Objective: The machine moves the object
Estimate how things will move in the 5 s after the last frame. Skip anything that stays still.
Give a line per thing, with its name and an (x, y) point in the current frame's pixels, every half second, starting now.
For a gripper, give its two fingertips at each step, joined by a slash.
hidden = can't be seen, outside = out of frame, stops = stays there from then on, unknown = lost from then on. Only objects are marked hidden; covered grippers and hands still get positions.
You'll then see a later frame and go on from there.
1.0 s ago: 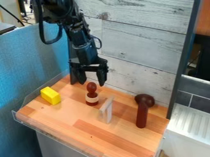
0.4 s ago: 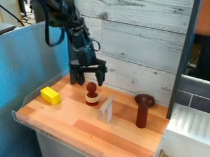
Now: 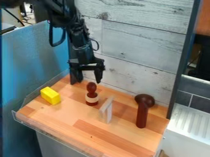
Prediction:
red-brown wooden pawn with beige ring: (92, 95) (94, 95) (96, 95) (98, 95) (96, 94) (94, 83) (94, 75) (97, 80) (101, 86) (104, 91) (105, 90)
black robot gripper: (80, 82)/(98, 83) (84, 84)/(100, 86) (88, 86)/(101, 88) (91, 88)/(103, 90) (89, 87)/(100, 88) (86, 76)/(97, 77) (84, 68)/(97, 68) (88, 74)/(101, 74) (92, 79)/(105, 80) (96, 83)/(108, 85) (96, 82)/(109, 84)

